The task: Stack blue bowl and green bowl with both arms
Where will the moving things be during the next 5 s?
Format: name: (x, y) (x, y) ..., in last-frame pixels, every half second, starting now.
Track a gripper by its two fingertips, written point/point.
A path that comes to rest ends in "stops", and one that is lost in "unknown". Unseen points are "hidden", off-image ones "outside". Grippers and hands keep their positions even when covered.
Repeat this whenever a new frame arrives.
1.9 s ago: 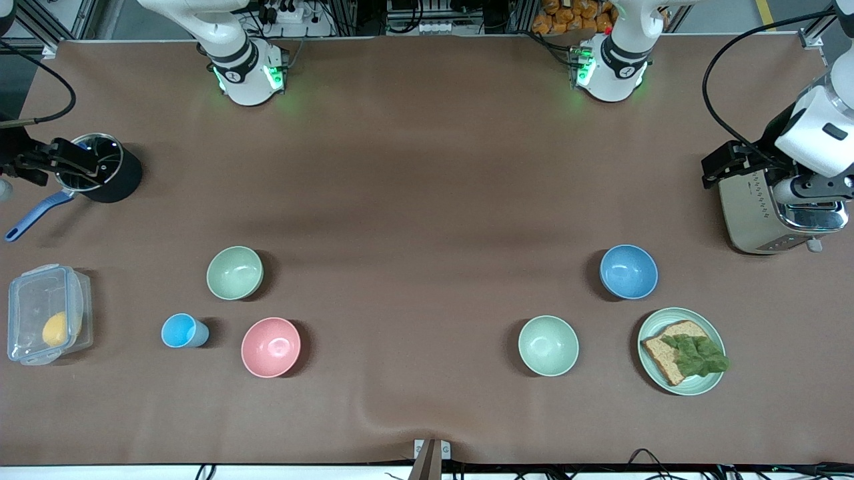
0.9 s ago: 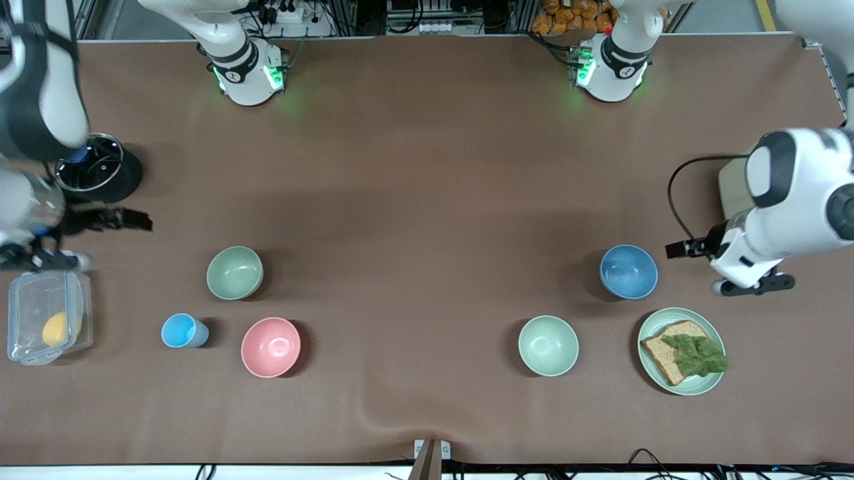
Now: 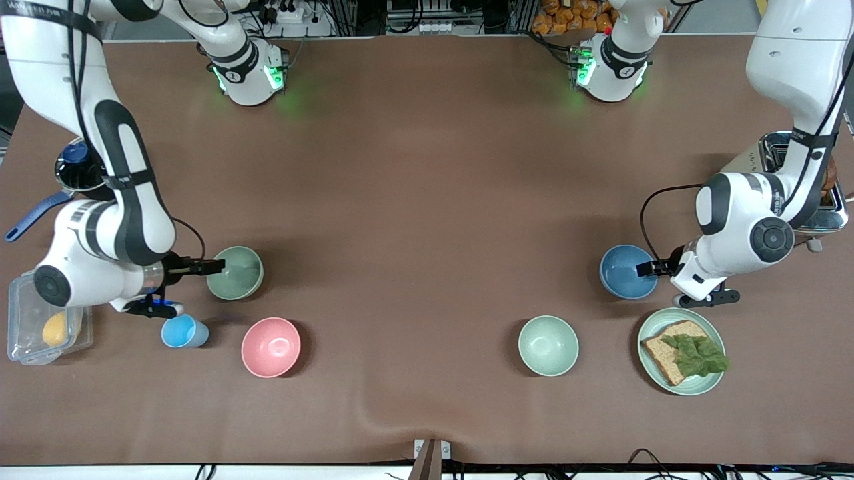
blue bowl: (628, 272) (628, 272) (627, 276) (623, 275) (612, 269) (594, 263) (576, 260) (561, 256) (547, 253) (525, 255) (499, 259)
green bowl: (235, 273) (235, 273) (235, 273) (243, 271) (261, 270) (296, 269) (344, 268) (390, 270) (436, 271) (448, 271) (447, 270)
robot's left gripper: (641, 274)/(676, 269) (642, 273)/(664, 270) (648, 274)/(650, 274) (645, 278)/(647, 278) (642, 270)/(644, 270) (620, 263)/(622, 262) (607, 259)/(609, 258) (593, 255)/(595, 255) (575, 250)/(577, 250) (561, 247)/(563, 247) (525, 251)/(527, 251)
robot's right gripper: (191, 260)/(222, 263) (203, 263)/(233, 267) (214, 264)/(236, 267) (227, 266)/(230, 266) (240, 263)/(243, 264) (282, 258)/(284, 259) (336, 253)/(339, 254) (401, 252)/(404, 253) (430, 254)/(433, 257) (436, 250)/(446, 259) (411, 245)/(433, 268)

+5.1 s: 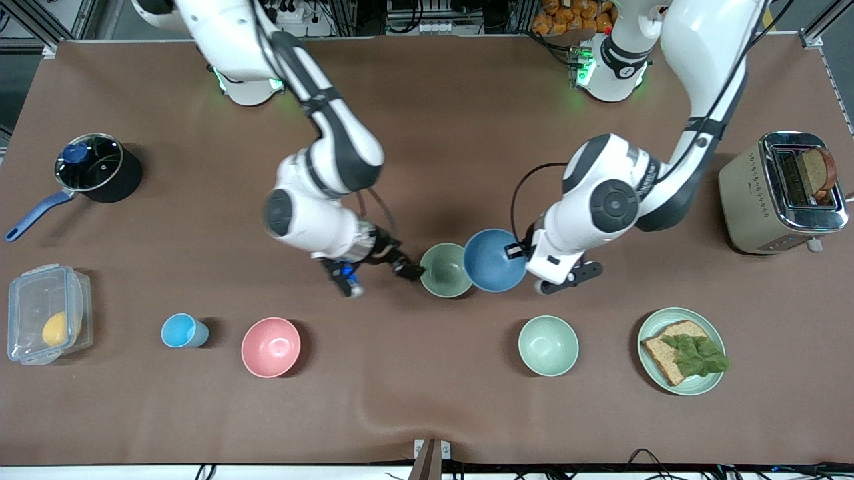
blue bowl: (495, 260) (465, 268) (459, 269) (452, 268) stops
robot's left gripper: (518, 252)/(519, 251) (488, 259)/(490, 259) (480, 261)/(482, 261) (476, 260)/(478, 260) (466, 258)/(467, 257) (467, 260)/(469, 259) (466, 259)/(468, 258) (463, 261)/(471, 258) (455, 274)/(486, 261) (518, 276)/(556, 261) (646, 232)/(696, 224)
robot's right gripper: (398, 247)/(421, 272) (378, 264)/(391, 295) (390, 272)/(399, 304) (397, 274)/(405, 306) (400, 272)/(408, 303) (403, 270)/(411, 301) (410, 268)/(418, 299) (410, 268)/(419, 299) (408, 270)/(416, 301) (383, 277)/(393, 310) (316, 269)/(334, 300)

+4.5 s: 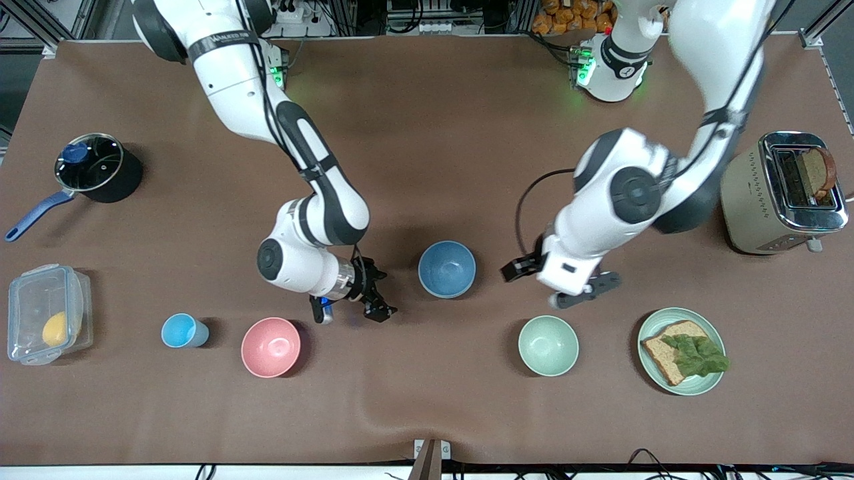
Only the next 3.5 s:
robot's left gripper: (507, 277)/(544, 263) (636, 237)/(686, 229) (683, 207)/(737, 199) (692, 199)/(746, 191) (690, 195)/(744, 188) (694, 188)/(749, 183) (693, 182)/(750, 177) (696, 180)/(753, 178)
robot's right gripper: (385, 278)/(395, 310) (325, 270)/(342, 302) (194, 241)/(220, 264) (113, 212)/(148, 226) (110, 216)/(152, 225) (76, 200)/(123, 206) (78, 186)/(126, 195) (73, 187)/(122, 195)

